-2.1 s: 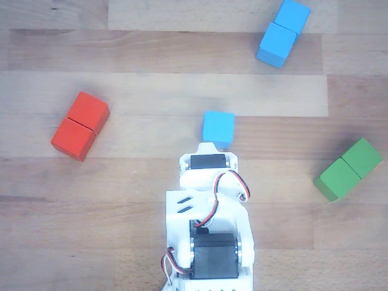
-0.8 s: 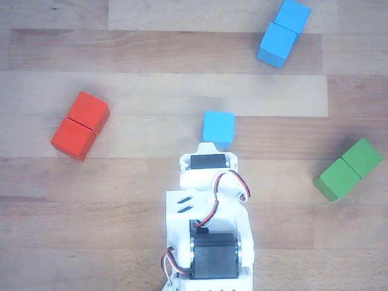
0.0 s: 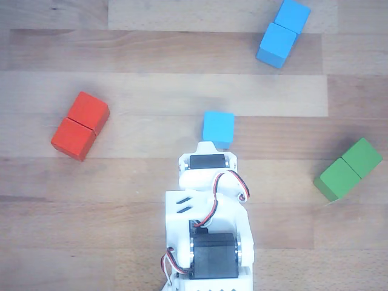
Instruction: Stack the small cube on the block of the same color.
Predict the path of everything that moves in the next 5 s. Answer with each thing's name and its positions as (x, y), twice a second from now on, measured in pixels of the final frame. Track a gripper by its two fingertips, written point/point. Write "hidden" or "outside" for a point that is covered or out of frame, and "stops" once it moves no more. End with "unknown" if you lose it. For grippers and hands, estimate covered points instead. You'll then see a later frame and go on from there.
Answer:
white robot gripper: (207, 162)/(207, 171) (209, 152)/(209, 161) (209, 136)/(210, 154) (206, 121)/(210, 153) (213, 117)/(217, 150) (218, 114)/(222, 146) (219, 117)/(222, 144) (224, 101)/(228, 129) (245, 60)/(249, 89) (274, 18)/(278, 46) (281, 18)/(284, 47)

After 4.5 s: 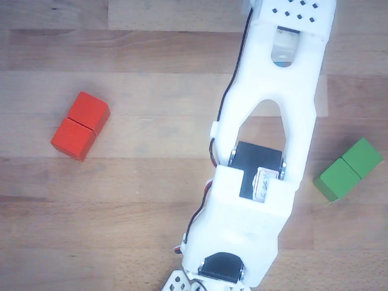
white robot gripper: (274, 18)/(278, 46) (281, 18)/(284, 47) (287, 19)/(291, 47) (286, 17)/(290, 46) (281, 16)/(284, 44) (283, 17)/(286, 46) (283, 16)/(287, 46) (282, 12)/(287, 47) (288, 11)/(293, 50) (321, 25)/(323, 62) (352, 41)/(348, 77)

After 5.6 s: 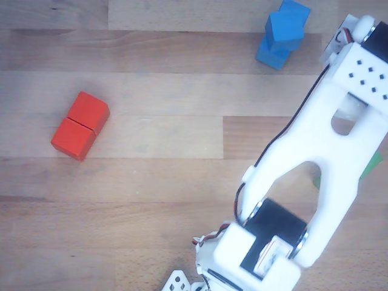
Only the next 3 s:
white robot gripper: (349, 67)/(343, 102) (276, 91)/(275, 120) (215, 130)/(218, 146) (214, 152)/(215, 160) (214, 157)/(214, 164) (213, 161)/(214, 169) (213, 165)/(213, 172)

